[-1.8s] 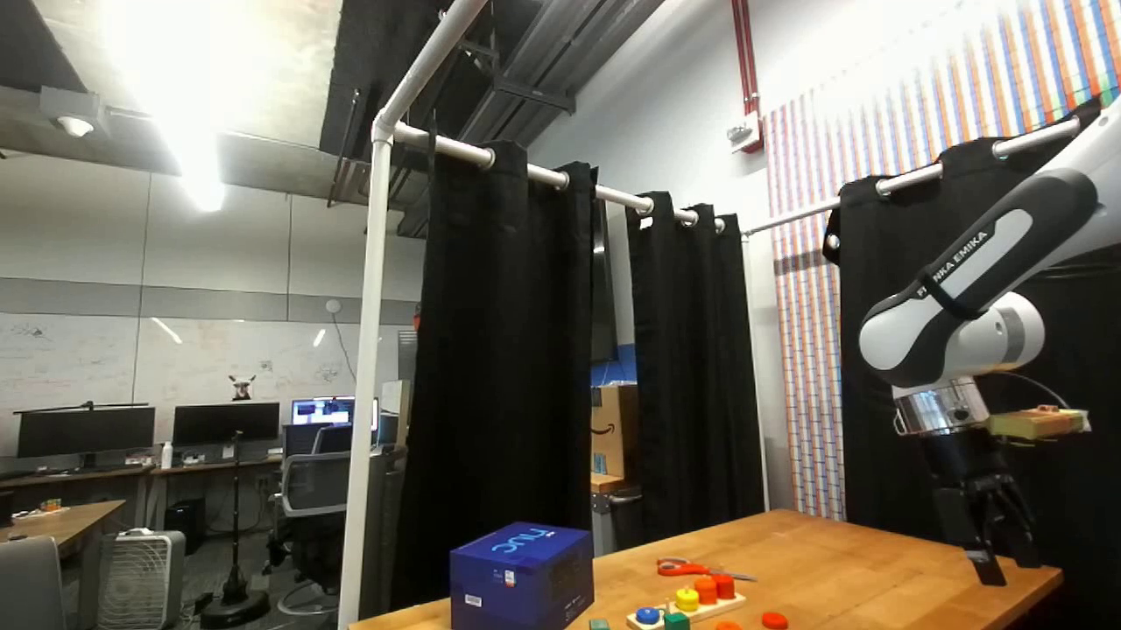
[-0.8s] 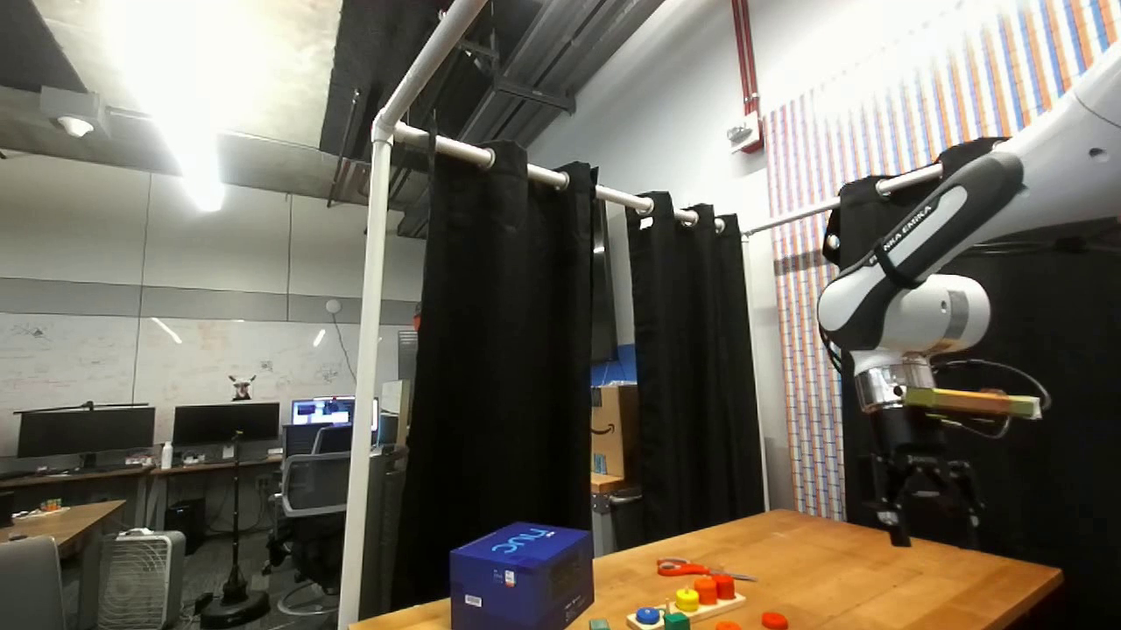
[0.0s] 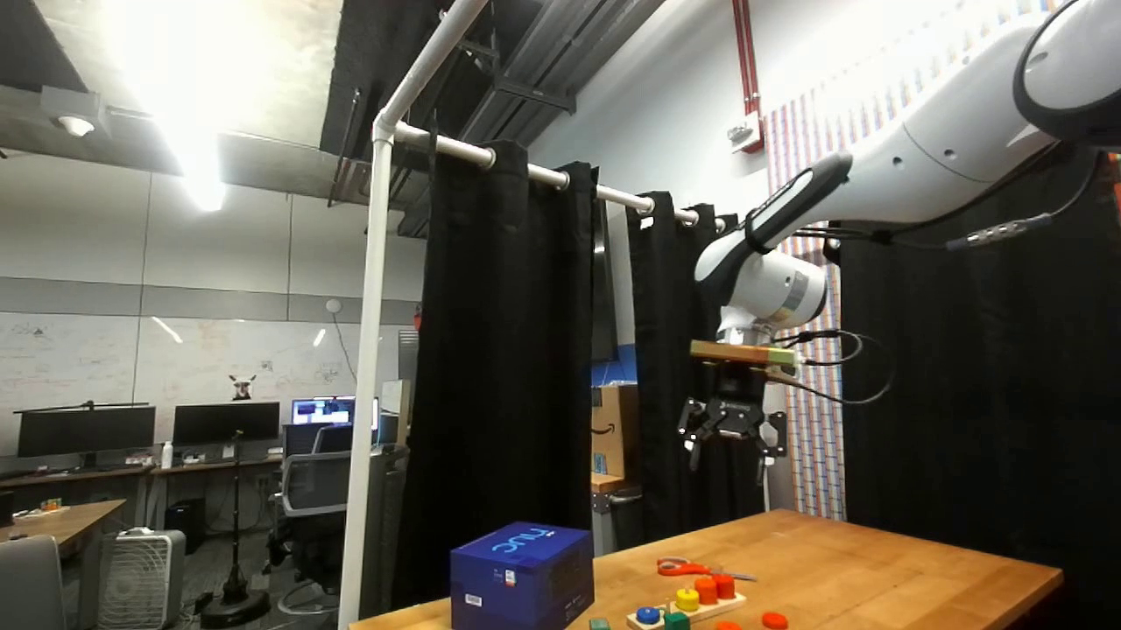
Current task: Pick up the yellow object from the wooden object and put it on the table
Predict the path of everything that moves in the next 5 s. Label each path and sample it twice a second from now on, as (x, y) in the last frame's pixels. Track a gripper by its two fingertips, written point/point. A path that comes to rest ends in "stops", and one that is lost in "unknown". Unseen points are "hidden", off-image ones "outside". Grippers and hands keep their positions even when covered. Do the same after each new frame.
gripper: (762, 484)/(699, 471) (711, 500)/(663, 489) (695, 518)/(660, 506) (684, 541)/(653, 529) (703, 556)/(668, 546) (706, 568)/(672, 556) (703, 581)/(669, 568) (701, 589)/(666, 575) (702, 595)/(667, 580) (702, 600)/(668, 584) (698, 606)/(674, 593)

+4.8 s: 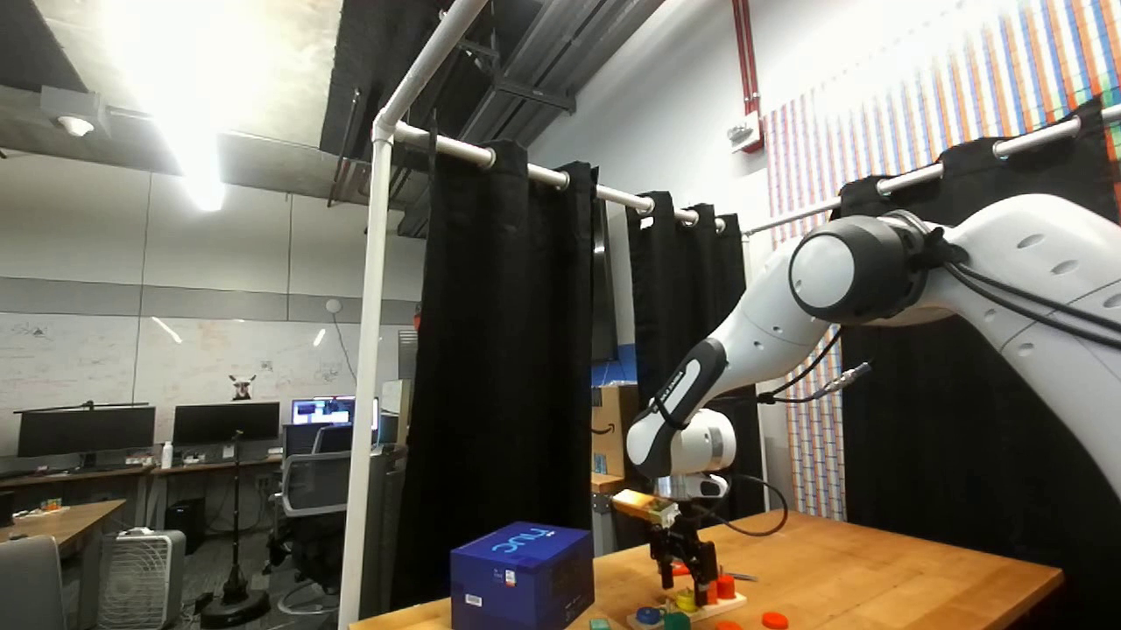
yellow block: (687, 598) (680, 593) (680, 593) (678, 588) (676, 576) (677, 569) hidden hidden hidden hidden hidden
gripper: (701, 604)/(669, 588) (692, 602)/(677, 593) (692, 601)/(677, 593) (691, 597)/(676, 588) (688, 582)/(672, 574) (689, 577)/(672, 569) (708, 584)/(688, 577) (729, 623)/(706, 614) outside outside outside/(692, 627)

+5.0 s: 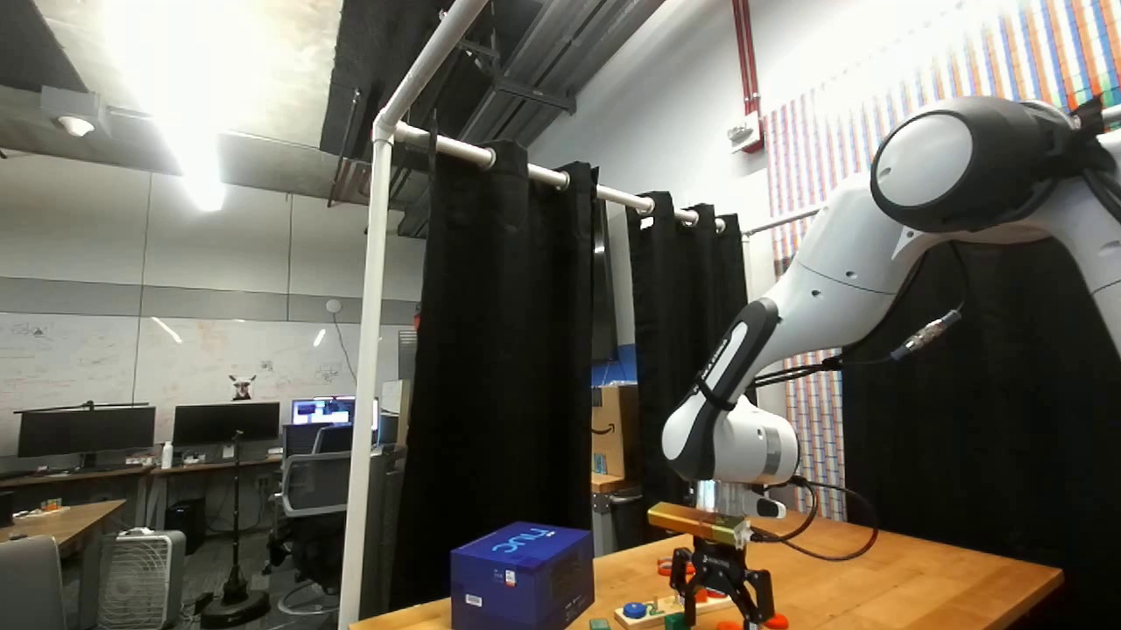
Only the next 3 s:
gripper: outside/(692, 627) (781, 588)/(717, 577) (856, 507)/(782, 516) (873, 484)/(811, 498) (888, 481)/(845, 500) (883, 460)/(841, 464) (884, 464)/(842, 468)

